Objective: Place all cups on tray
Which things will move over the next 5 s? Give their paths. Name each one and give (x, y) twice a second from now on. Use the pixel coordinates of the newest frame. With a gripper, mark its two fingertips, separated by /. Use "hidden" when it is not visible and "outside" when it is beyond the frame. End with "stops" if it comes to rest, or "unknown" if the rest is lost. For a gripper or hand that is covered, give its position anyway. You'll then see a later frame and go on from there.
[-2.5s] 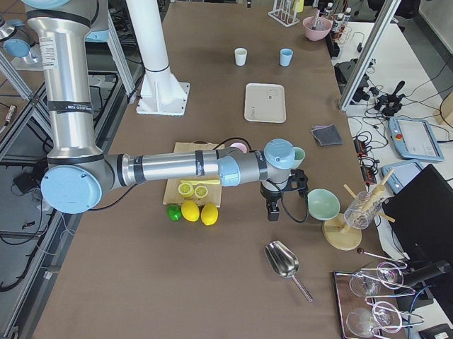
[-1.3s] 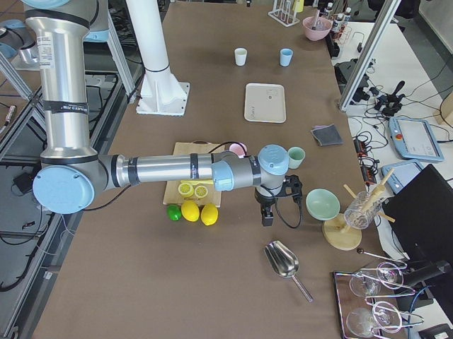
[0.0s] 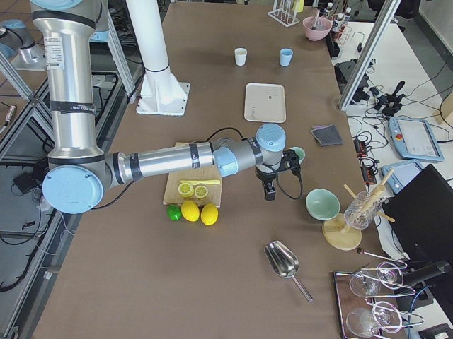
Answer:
pink cup: hidden hidden hidden (238, 154) (238, 154) (238, 154) (246, 142) (255, 129) (263, 117) (262, 113) (259, 111)
robot's left gripper: (247, 0)/(245, 4) (244, 1)/(241, 4) (245, 1)/(242, 4) (244, 1)/(241, 4) (244, 1)/(241, 5) (246, 4)/(244, 8) (248, 17)/(247, 21) (244, 36)/(243, 41) (242, 45)/(242, 50) (242, 51)/(242, 53) (247, 58)/(247, 58)
robot's right gripper: (262, 176)/(267, 197) (255, 157)/(258, 176) (248, 154)/(250, 172) (242, 152)/(245, 168) (238, 152)/(241, 166) (239, 159)/(239, 160) (244, 146)/(244, 147) (256, 126)/(256, 127) (264, 119)/(264, 119) (263, 117)/(263, 117) (260, 113)/(260, 114)

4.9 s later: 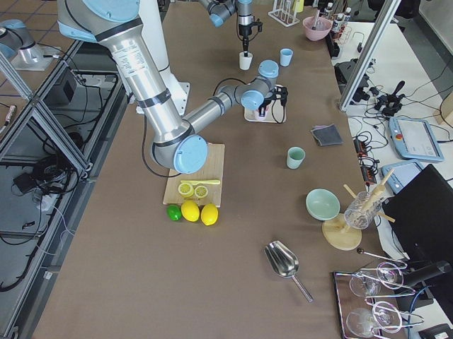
cream cup: (246, 61) (249, 72) (253, 82) (253, 85) (253, 85) (253, 85) (253, 85) (253, 85) (253, 85) (253, 85) hidden
green cup: (295, 157) (295, 157) (295, 157) (295, 157) (295, 157) (295, 157) (295, 157) (295, 157) (293, 143) (292, 123) (285, 109)
robot's left gripper: (245, 56)/(245, 56) (250, 68)/(250, 68) (253, 78)/(253, 78) (255, 80)/(255, 80) (259, 69)/(258, 75) (259, 50)/(258, 56) (260, 47)/(258, 53) (266, 39)/(263, 46) (273, 32)/(271, 39) (281, 37)/(278, 44) (284, 42)/(283, 49)
robot's right gripper: (261, 115)/(261, 115) (258, 112)/(258, 112) (257, 109)/(257, 114) (267, 102)/(265, 117) (278, 125)/(277, 143) (292, 146)/(292, 163) (294, 152)/(293, 168) (292, 158)/(290, 166) (292, 156)/(292, 156) (292, 124)/(292, 124) (281, 108)/(280, 108)

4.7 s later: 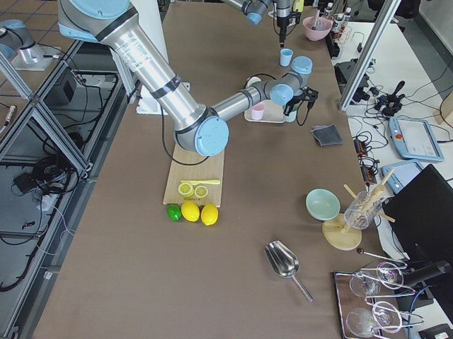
green cup: (291, 113) (280, 106) (277, 106) stops
blue cup: (286, 57) (286, 57) hidden hidden hidden (281, 83) (280, 85) (279, 87) stops
robot's left gripper: (283, 40)/(281, 47) (284, 44)/(283, 49) (285, 47)/(284, 51) (284, 50)/(284, 51) (288, 52)/(288, 52) (283, 72)/(283, 72) (276, 79)/(276, 81) (285, 53)/(284, 60) (290, 20)/(287, 27) (272, 8)/(269, 14) (259, 4)/(255, 8)
robot's right gripper: (286, 113)/(286, 114) (276, 107)/(276, 107) (273, 103)/(272, 105) (278, 97)/(273, 108) (285, 111)/(280, 126) (286, 130)/(283, 146) (285, 138)/(283, 155) (285, 142)/(283, 159) (278, 167)/(277, 186) (265, 203)/(266, 225) (263, 212)/(265, 237)

